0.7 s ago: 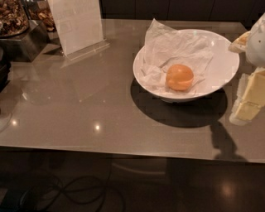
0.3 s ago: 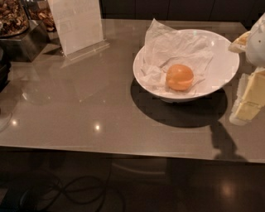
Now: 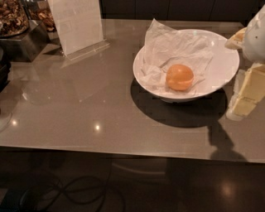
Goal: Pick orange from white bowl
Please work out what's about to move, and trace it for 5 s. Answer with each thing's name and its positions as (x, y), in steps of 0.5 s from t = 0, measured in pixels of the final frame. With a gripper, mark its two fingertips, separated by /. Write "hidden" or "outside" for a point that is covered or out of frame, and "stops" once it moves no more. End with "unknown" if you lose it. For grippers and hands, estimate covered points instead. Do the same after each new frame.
robot gripper with yellow fingers: (233, 117)/(226, 45) (219, 101)/(210, 38) (213, 94)/(205, 35) (209, 89)/(202, 32) (198, 78)/(190, 29) (191, 77)/(187, 34) (189, 82)/(187, 43) (187, 88)/(187, 53) (183, 89)/(183, 61) (179, 86)/(180, 66) (178, 91)/(180, 70)

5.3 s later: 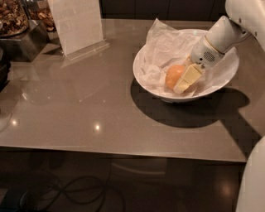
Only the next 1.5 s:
orange: (178, 78) (180, 76) (184, 71) (188, 68)
robot gripper with yellow fingers: (177, 91)/(179, 70) (178, 88)/(181, 69) (182, 85)/(186, 65) (186, 82)/(190, 61)

